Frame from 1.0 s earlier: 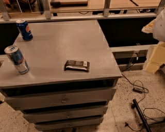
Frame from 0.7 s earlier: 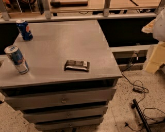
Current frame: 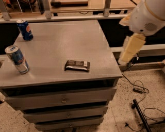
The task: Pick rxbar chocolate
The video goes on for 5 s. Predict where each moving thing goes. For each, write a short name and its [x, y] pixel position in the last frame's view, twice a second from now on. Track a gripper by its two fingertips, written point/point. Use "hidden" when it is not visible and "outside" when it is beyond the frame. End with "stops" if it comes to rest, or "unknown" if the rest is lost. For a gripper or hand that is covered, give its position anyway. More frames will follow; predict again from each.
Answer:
robot gripper: [121, 63]/[120, 23] [96, 60]/[95, 25] [75, 63]/[76, 32] [71, 70]/[74, 41] [74, 76]/[77, 48] [76, 77]/[78, 49] [78, 79]/[79, 50] [77, 78]/[78, 53] [76, 76]/[77, 56] [76, 72]/[76, 61] [75, 69]/[75, 59]

